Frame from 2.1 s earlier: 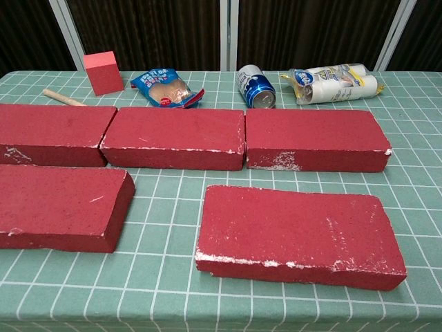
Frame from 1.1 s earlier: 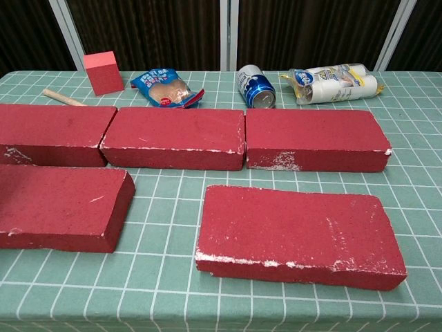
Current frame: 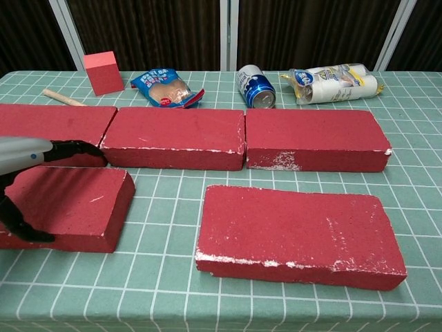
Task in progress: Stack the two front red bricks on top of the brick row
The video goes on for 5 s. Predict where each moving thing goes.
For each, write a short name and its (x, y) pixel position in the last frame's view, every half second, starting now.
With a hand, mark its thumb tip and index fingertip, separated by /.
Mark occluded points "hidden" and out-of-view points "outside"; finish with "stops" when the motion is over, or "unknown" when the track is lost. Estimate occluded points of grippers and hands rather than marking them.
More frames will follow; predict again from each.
red brick: (36, 207) (36, 206) (36, 205) (36, 205) (38, 204) (28, 158) (63, 104) (79, 107) (90, 107) (92, 113) (95, 116)
left robot hand: (53, 239)/(106, 163) (52, 238)/(107, 163) (52, 241)/(106, 165) (50, 242)/(103, 167) (55, 240)/(102, 164) (35, 197)/(88, 113) (84, 132)/(117, 66) (101, 131)/(137, 71) (114, 130)/(146, 73) (114, 136)/(146, 82) (115, 140)/(148, 85)

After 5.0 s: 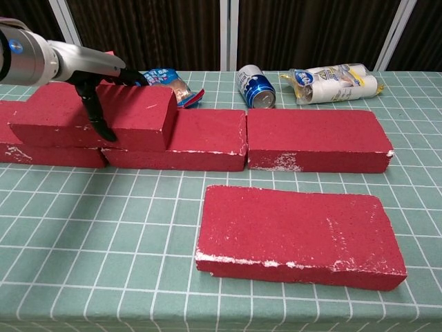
left robot hand: (115, 140)/(148, 85) (117, 141)/(151, 87) (116, 142)/(148, 88) (116, 139)/(149, 84) (113, 140)/(146, 85) (115, 141)/(148, 88) (117, 139)/(151, 86) (99, 130)/(134, 72) outside outside outside

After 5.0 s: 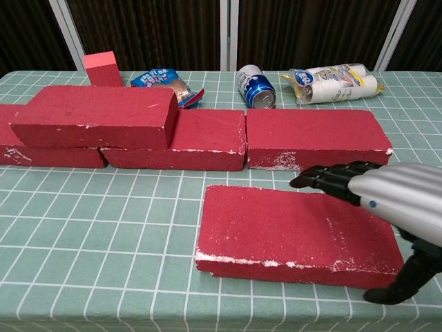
red brick with chipped white edge: (298, 237) (297, 236) (295, 231) (295, 228) (303, 195) (319, 115) (300, 98) (274, 104) (259, 111) (251, 113) (247, 116)
right robot hand: (365, 296)/(291, 184) (329, 280)/(273, 175) (317, 272)/(273, 176) (315, 270)/(273, 176) (323, 235)/(282, 143) (339, 149)/(297, 65) (317, 127)/(283, 54) (290, 131)/(260, 64) (275, 136)/(246, 71) (267, 138)/(239, 75) (264, 140)/(236, 78)

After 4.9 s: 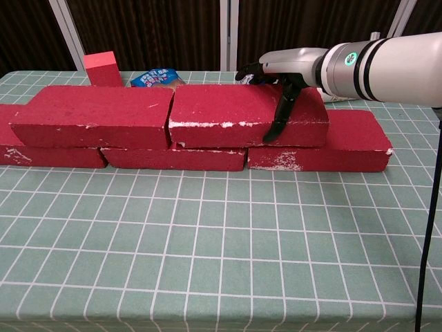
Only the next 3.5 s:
red brick with chipped white edge: (248, 116) (244, 116) (242, 116) (240, 119) stops
right robot hand: (264, 140)/(236, 78) (260, 141)/(234, 79) (258, 141)/(233, 79) (257, 143)/(231, 82) (256, 143)/(229, 82) (260, 130)/(234, 63) (287, 95)/(266, 15) outside

